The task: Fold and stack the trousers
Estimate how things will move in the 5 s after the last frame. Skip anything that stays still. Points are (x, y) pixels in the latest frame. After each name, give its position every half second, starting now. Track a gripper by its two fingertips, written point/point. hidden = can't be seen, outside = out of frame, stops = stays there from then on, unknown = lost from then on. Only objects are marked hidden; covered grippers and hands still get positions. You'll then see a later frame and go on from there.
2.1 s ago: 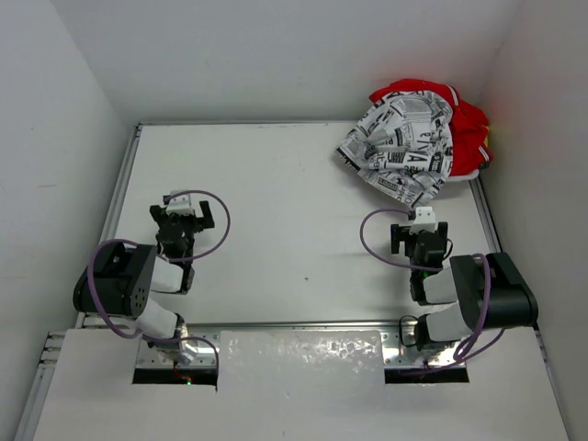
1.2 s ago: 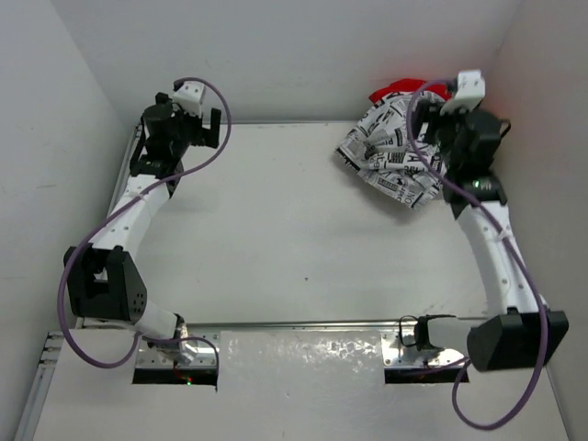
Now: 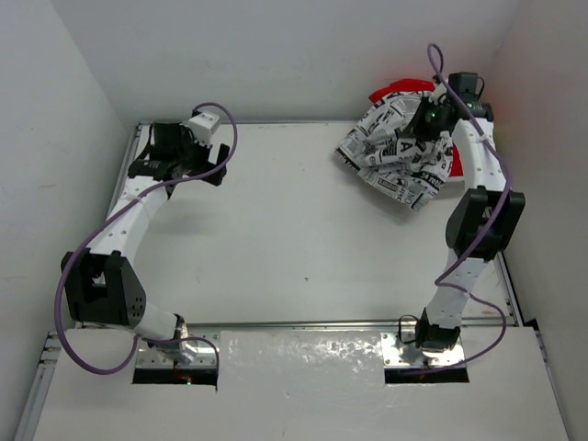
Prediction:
newspaper-print trousers: (401, 147) (391, 145) (374, 163) (368, 177) (365, 178) (364, 176) (361, 168) (362, 160) (294, 168) (151, 177) (137, 168)
red garment: (444, 123) (444, 123) (444, 124) (444, 125) (444, 125) (444, 125) (442, 127) (439, 129) (429, 142) stops
robot's left gripper: (196, 157)/(224, 170) (189, 145)/(219, 158) (141, 111)/(177, 114) (234, 177)/(255, 197) (253, 226)/(265, 251) (261, 238)/(261, 238) (248, 176)/(248, 176) (252, 156)/(252, 156) (102, 116)/(102, 116) (55, 65)/(55, 65) (154, 77)/(154, 77)
robot's right gripper: (402, 134)/(402, 134) (254, 118)/(254, 118) (204, 173)/(218, 138) (379, 150)/(398, 147) (416, 166)/(445, 175) (426, 174)/(427, 174) (431, 142)/(431, 142) (428, 129)/(440, 133) (432, 147)/(454, 157) (406, 160)/(430, 163) (391, 178)/(405, 174)

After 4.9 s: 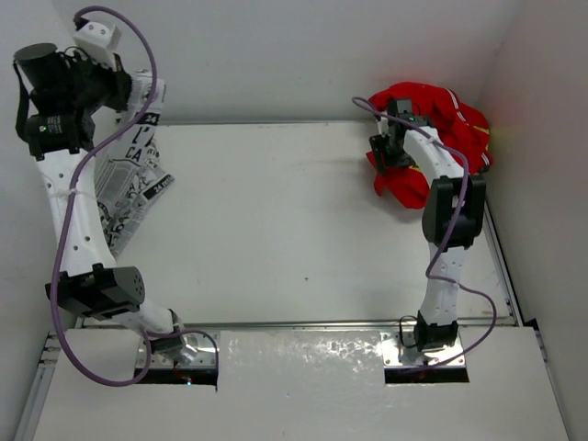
newspaper-print trousers: (128, 172) (177, 152) (270, 147) (276, 190) (259, 222) (261, 223) (270, 202) (281, 144) (299, 197) (301, 206) (304, 204)
robot's left gripper: (135, 78)/(135, 78) (221, 44)/(221, 44) outside (208, 90)/(208, 90) (182, 242)/(182, 242) (178, 251)/(178, 251) (130, 161)/(130, 161) (112, 142)/(116, 144) (146, 278)/(155, 293) (102, 260)/(123, 263) (113, 272)/(131, 274)
robot's right gripper: (384, 172)/(403, 167) (394, 165)/(421, 161) (386, 129)/(420, 125) (367, 183)/(397, 181) (341, 200)/(369, 200) (355, 205)/(361, 205) (343, 133)/(343, 133) (392, 144)/(392, 144) (386, 227)/(386, 227) (398, 219)/(398, 219) (401, 221)/(401, 221)

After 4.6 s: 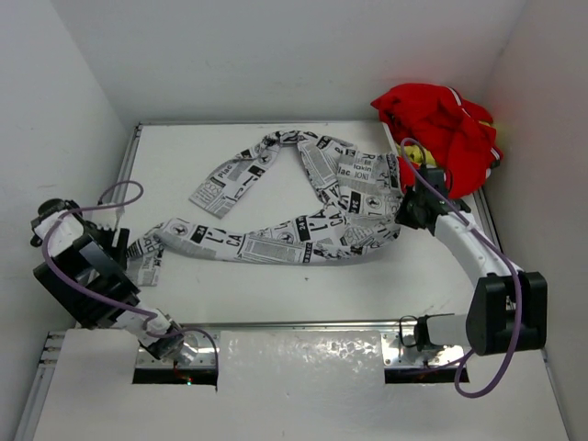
newspaper-print trousers: (300, 207) (304, 204) (308, 201) (309, 202) (308, 220) (308, 225) (308, 225) (308, 225) (308, 225) (293, 211) (307, 223)
robot's left gripper: (104, 265)/(125, 268) (115, 273)/(130, 274) (99, 221)/(99, 221) (117, 231)/(118, 231) (103, 252)/(113, 260) (115, 254)/(131, 257) (118, 272)/(134, 273) (112, 265)/(129, 265) (123, 286)/(138, 285) (115, 230)/(115, 230) (105, 242)/(105, 242)
robot's right gripper: (398, 219)/(398, 219) (401, 221)/(401, 221) (418, 220)/(418, 220) (443, 226)/(443, 226) (444, 230)/(444, 230) (443, 231)/(443, 231) (443, 231)/(443, 231) (444, 231)/(444, 231) (443, 231)/(443, 231) (444, 224)/(444, 224) (442, 248)/(442, 248)

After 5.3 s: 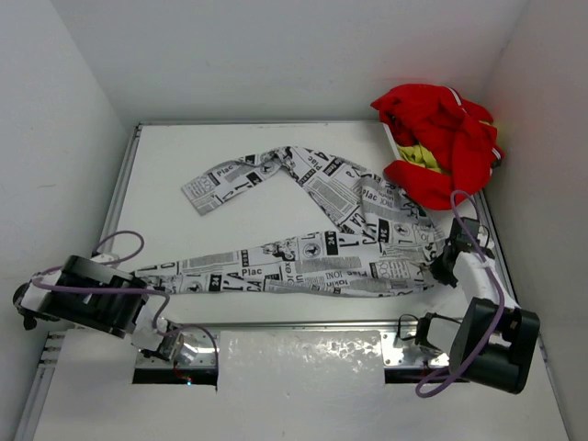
newspaper-print trousers: (312, 235) (304, 243) (299, 247) (305, 255) (305, 255) (305, 255) (304, 254) (300, 254) (304, 264) stops
robot's left gripper: (110, 301)/(113, 302) (83, 324)/(93, 327) (107, 309)/(119, 315) (110, 252)/(119, 255) (156, 191)/(170, 193) (176, 178)/(192, 182) (187, 188)/(188, 188) (145, 126)/(145, 126) (144, 246)/(145, 247) (143, 231)/(143, 231) (152, 161)/(152, 161)
robot's right gripper: (438, 277)/(438, 277) (441, 277)/(441, 277) (445, 273)/(445, 273) (442, 291)/(459, 312) (449, 223)/(469, 239) (429, 225)/(449, 238) (427, 224)/(447, 237) (416, 237)/(435, 249) stops

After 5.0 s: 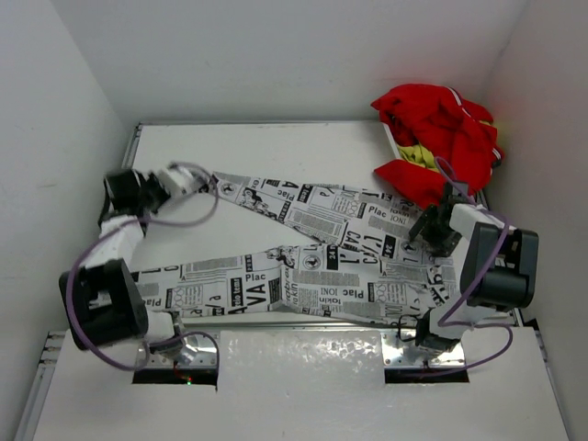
robot's left gripper: (162, 189)/(163, 189) (184, 268)/(184, 272) (163, 203)/(176, 227) (136, 227)/(147, 228) (149, 258)/(160, 257) (156, 255)/(156, 255) (101, 174)/(101, 174) (105, 188)/(105, 188) stops
robot's right gripper: (413, 240)/(432, 253) (377, 203)/(399, 206) (364, 203)/(386, 204) (363, 199)/(385, 200) (365, 198)/(387, 199) (407, 214)/(426, 225) (414, 243)/(430, 256) (423, 245)/(443, 259) (421, 215)/(440, 227) (429, 221)/(429, 221) (438, 209)/(438, 209)

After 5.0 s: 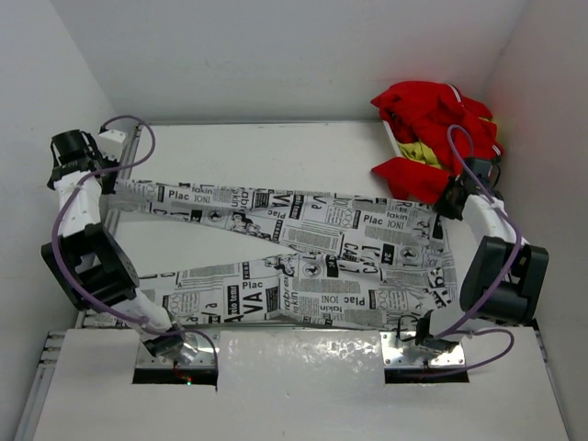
newspaper-print trousers: (296, 260) (297, 250) (309, 207) (291, 219) (284, 242) (304, 219) (308, 235) (313, 238) (314, 240) (312, 242) (310, 244)
robot's left gripper: (108, 185)/(108, 185) (114, 147)/(114, 147) (125, 81)/(125, 81) (95, 154)/(95, 154) (124, 246)/(124, 246) (100, 201)/(100, 201) (137, 258)/(137, 258) (138, 308)/(138, 308) (130, 302)/(136, 321) (99, 249)/(113, 261) (148, 298)/(151, 300)
robot's right gripper: (438, 210)/(438, 210) (443, 203)/(443, 203) (467, 137)/(467, 137) (465, 187)/(465, 187) (465, 186)/(465, 186) (464, 151)/(464, 151) (462, 172)/(462, 172) (469, 188)/(469, 188) (470, 192)/(476, 201) (475, 193)/(486, 209) (474, 201)/(488, 217)

